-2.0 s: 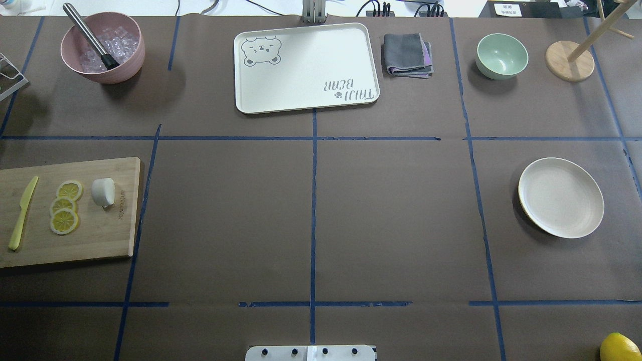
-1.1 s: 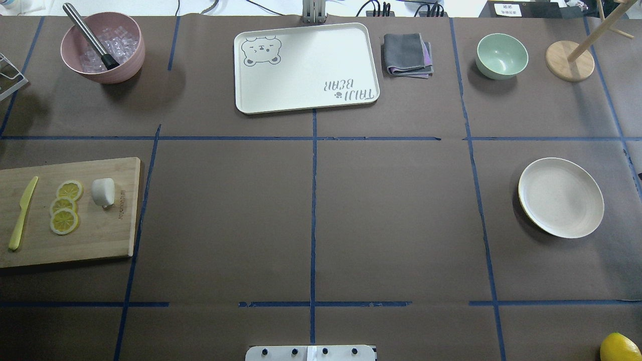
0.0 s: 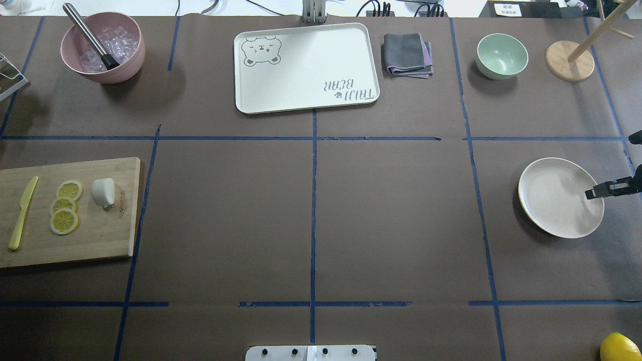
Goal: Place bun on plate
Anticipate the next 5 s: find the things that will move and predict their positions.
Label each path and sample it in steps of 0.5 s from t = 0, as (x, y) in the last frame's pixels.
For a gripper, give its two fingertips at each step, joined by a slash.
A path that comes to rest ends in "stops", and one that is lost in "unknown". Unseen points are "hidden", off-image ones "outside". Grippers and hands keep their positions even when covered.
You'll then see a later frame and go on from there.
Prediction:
round cream plate: (561, 198) (556, 202) (519, 181) (435, 173) (351, 179) (320, 193) (316, 201) stops
robot's right gripper: (585, 196)/(602, 193) (590, 196)/(591, 196) (557, 173)/(559, 173) (473, 163)/(474, 163) (384, 177)/(386, 177) (356, 196)/(358, 196) (354, 196)/(371, 198) (400, 157)/(438, 159) (512, 127)/(553, 118) outside outside

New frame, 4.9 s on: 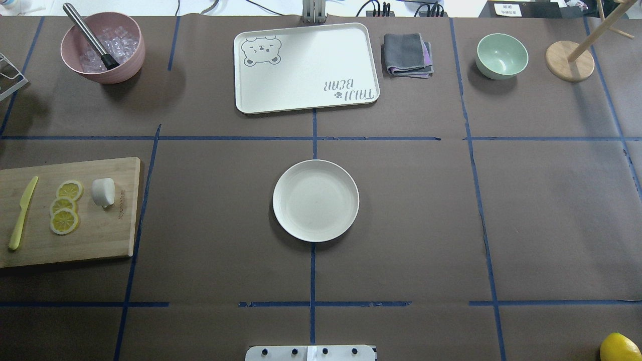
white bun: (103, 192) (103, 192) (103, 192) (103, 192) (104, 192) (104, 192) (165, 191) (237, 190) (308, 189) (311, 193) (315, 198)
robot's left gripper: outside outside/(20, 148) (57, 168)/(96, 170) (78, 190)/(116, 192) (91, 195)/(114, 196) (101, 194)/(113, 195) (136, 174)/(149, 174) (224, 172)/(236, 170) (300, 192)/(313, 190) (316, 206)/(330, 205) (305, 200)/(339, 196)

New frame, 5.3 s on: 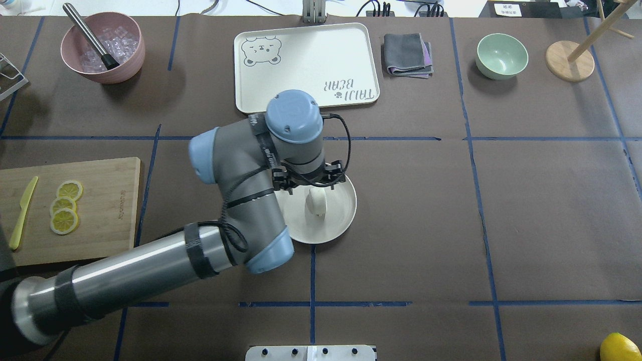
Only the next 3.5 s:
robot's left gripper: (291, 191)/(329, 186) (181, 180)/(221, 184) (26, 153)/(68, 165) outside outside outside stops

